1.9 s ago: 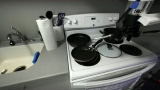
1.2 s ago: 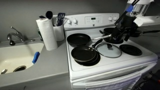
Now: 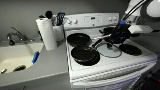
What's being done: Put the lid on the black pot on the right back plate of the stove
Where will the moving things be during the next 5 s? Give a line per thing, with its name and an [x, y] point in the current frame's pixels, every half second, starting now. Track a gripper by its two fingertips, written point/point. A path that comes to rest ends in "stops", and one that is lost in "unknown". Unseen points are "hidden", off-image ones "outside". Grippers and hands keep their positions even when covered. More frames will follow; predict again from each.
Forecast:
black robot gripper: [112, 44]/[122, 43] [110, 45]/[119, 44] [108, 45]/[116, 45] [106, 46]/[115, 46] [105, 46]/[113, 46] [104, 47]/[112, 47] [104, 47]/[112, 47] [104, 48]/[113, 47] [105, 48]/[114, 47] [106, 48]/[113, 47] [107, 48]/[112, 47]

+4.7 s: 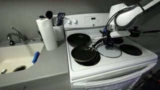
glass lid with black knob: [109, 50] [109, 50] [109, 50] [111, 51] [114, 52] [119, 51] [124, 47] [127, 41] [129, 35] stops
black robot gripper: [107, 48]/[112, 47] [108, 48]/[111, 47] [108, 48]/[111, 47] [109, 49]/[113, 48] [111, 49]/[115, 48] [116, 48]/[120, 47] [121, 44]/[125, 43] [126, 38]/[130, 37] [128, 33]/[132, 33] stops

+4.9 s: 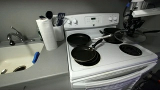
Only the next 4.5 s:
glass lid with black knob: [130, 36] [128, 32] [126, 29] [122, 27] [117, 28] [114, 29] [114, 30] [114, 30] stops
black robot gripper: [128, 34]/[132, 34] [126, 30]/[130, 30] [124, 26]/[127, 26] [120, 24]/[123, 24] [116, 25]/[119, 25] [113, 27]/[116, 27] [112, 27]/[116, 27] [113, 28]/[116, 28] stops

